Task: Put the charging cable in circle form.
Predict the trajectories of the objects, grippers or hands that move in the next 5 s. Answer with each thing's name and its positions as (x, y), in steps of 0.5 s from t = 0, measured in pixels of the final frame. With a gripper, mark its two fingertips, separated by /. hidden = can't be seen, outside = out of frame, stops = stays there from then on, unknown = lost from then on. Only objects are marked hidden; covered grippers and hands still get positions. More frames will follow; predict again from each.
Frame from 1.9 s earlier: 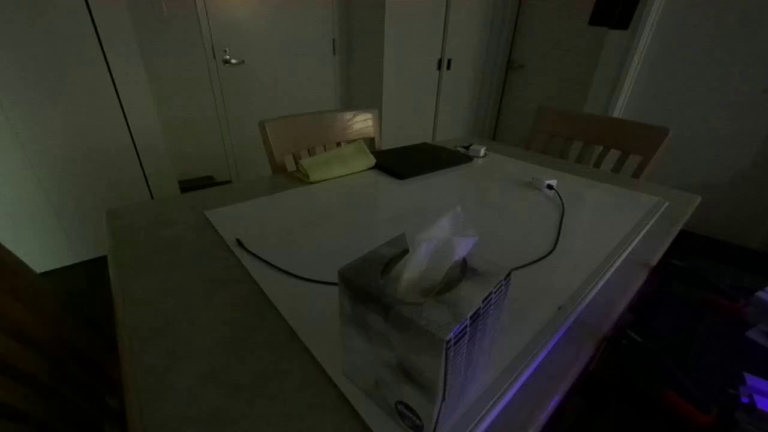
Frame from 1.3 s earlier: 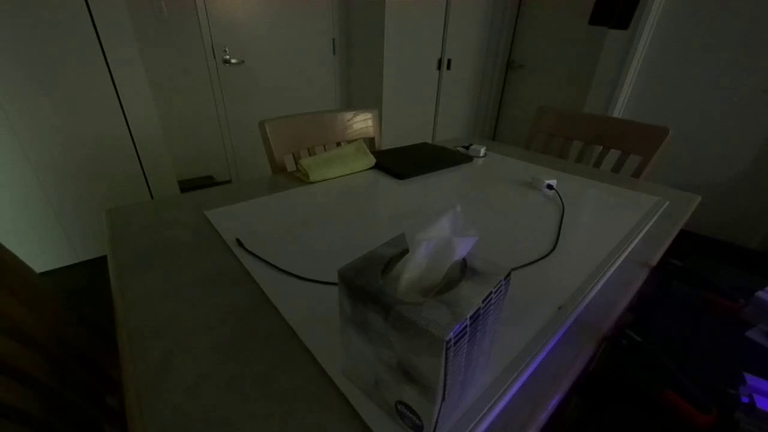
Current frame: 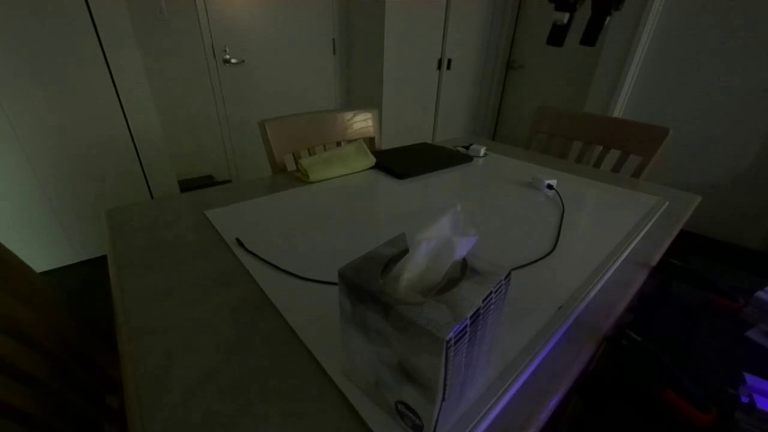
gripper: (583, 43)/(555, 44) (601, 54)/(557, 56) (618, 85)/(574, 86) (621, 91)/(578, 92) (631, 93)/(586, 94) (630, 107)/(589, 109) (617, 118)/(579, 121) (600, 132)/(564, 133) (596, 137)/(560, 138) (590, 136)/(558, 139) (583, 145)/(555, 150)

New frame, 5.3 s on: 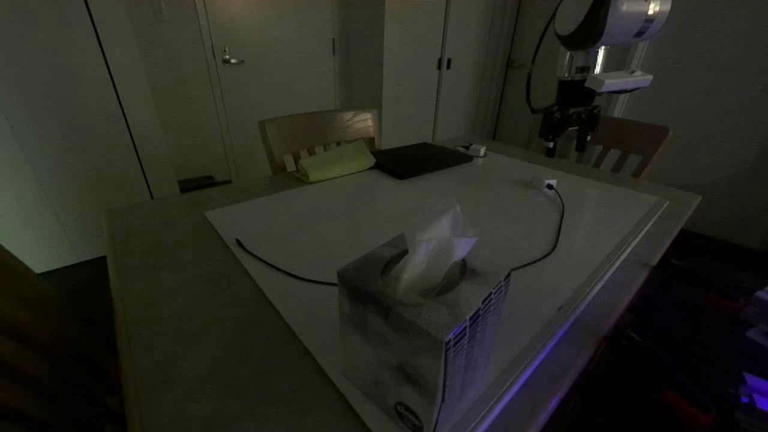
gripper: (578, 151)/(552, 157) (572, 166)/(550, 171) (569, 178)/(547, 179) (559, 175)/(536, 176) (570, 179)/(545, 180) (565, 184)/(538, 186) (563, 182)/(535, 184) (557, 185)/(537, 186) (548, 186)/(534, 187) (527, 188)/(516, 190) (526, 188)/(515, 190)

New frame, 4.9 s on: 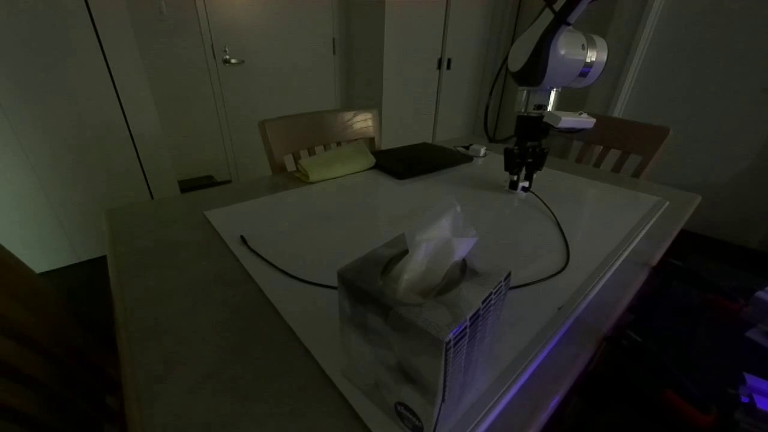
black charging cable with white plug: (428, 254) (427, 254) (425, 254) (423, 253) (420, 252) (416, 250) (414, 250) (410, 250) (409, 250) stops
gripper: (526, 188)/(515, 190) (521, 186)/(513, 192) (501, 184)/(499, 191) (497, 185)/(497, 192) (478, 187)/(484, 195) (466, 185)/(476, 194) (455, 188)/(468, 196) (438, 194)/(456, 200) (436, 195)/(454, 200) (422, 201)/(443, 204) (414, 208)/(435, 207)

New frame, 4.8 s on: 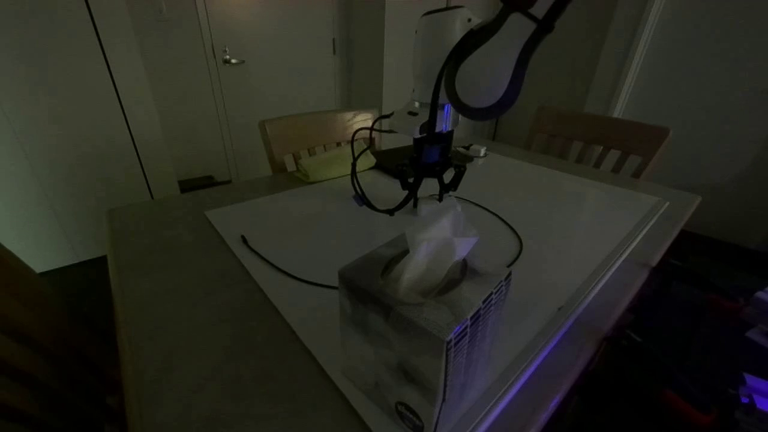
gripper: (415, 206)/(437, 206) (412, 216)/(433, 213) (410, 223)/(438, 217) (401, 182)/(443, 189) (402, 164)/(443, 175) (396, 161)/(437, 176) (390, 167)/(430, 185) (381, 174)/(420, 196) (355, 168)/(386, 193) (333, 168)/(356, 194) (331, 180)/(336, 207)

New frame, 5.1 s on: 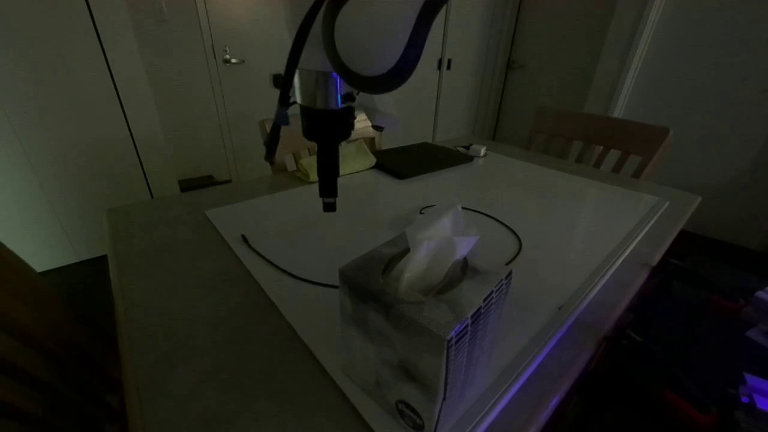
black charging cable with white plug: (403, 253) (403, 253) (403, 253) (403, 253) (403, 253) (403, 253) (407, 250) (414, 243) (422, 237) (427, 235) (431, 235)
gripper: (327, 183)/(328, 211) (302, 210)/(280, 240) (280, 213)/(248, 239) (272, 217)/(237, 242) (273, 221)/(234, 245) (268, 223)/(240, 239) (256, 229)/(250, 233) (261, 210)/(261, 210) (298, 168)/(297, 169) (314, 174)/(314, 174) (336, 176)/(336, 176)

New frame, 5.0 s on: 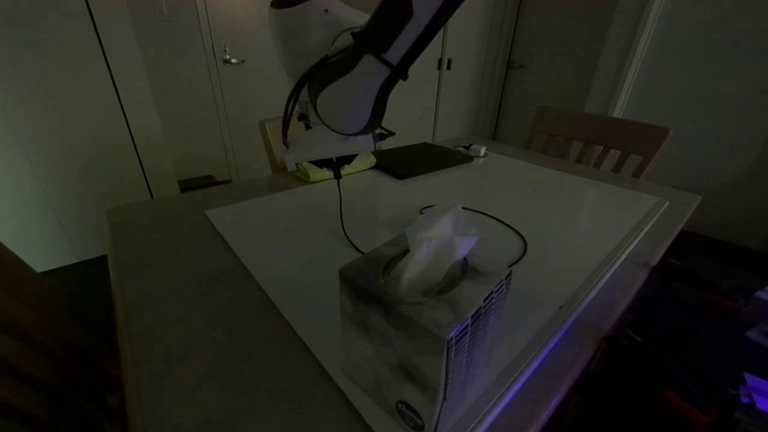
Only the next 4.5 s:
black charging cable with white plug: (431, 235) (437, 236) (442, 236) (445, 236) (451, 235) (455, 234) (458, 232) stops
gripper: (336, 176)/(336, 176) (373, 185)/(372, 185) (389, 188)/(388, 188) (401, 189)/(401, 189) (432, 190)/(431, 190) (448, 193)/(447, 193) (464, 201)/(463, 200) (489, 199)/(490, 199) (499, 206)/(499, 206) (494, 214)/(497, 211)

